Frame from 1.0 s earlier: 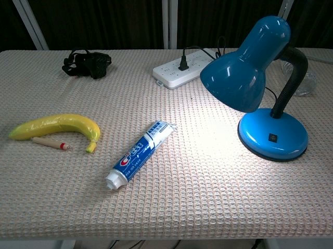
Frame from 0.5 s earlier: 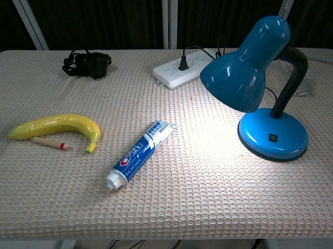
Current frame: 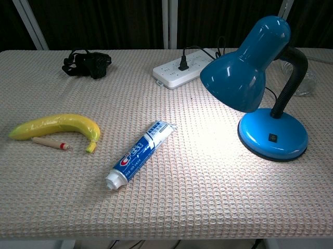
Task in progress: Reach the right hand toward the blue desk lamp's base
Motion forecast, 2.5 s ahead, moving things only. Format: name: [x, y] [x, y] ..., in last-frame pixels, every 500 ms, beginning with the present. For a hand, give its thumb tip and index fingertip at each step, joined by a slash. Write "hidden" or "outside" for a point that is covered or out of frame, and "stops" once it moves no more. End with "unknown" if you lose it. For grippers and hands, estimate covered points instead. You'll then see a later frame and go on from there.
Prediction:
five-fingered robot hand: outside outside [332, 162]/[297, 131] [330, 167]/[276, 135] [328, 169]/[273, 135] [330, 168]/[276, 136]

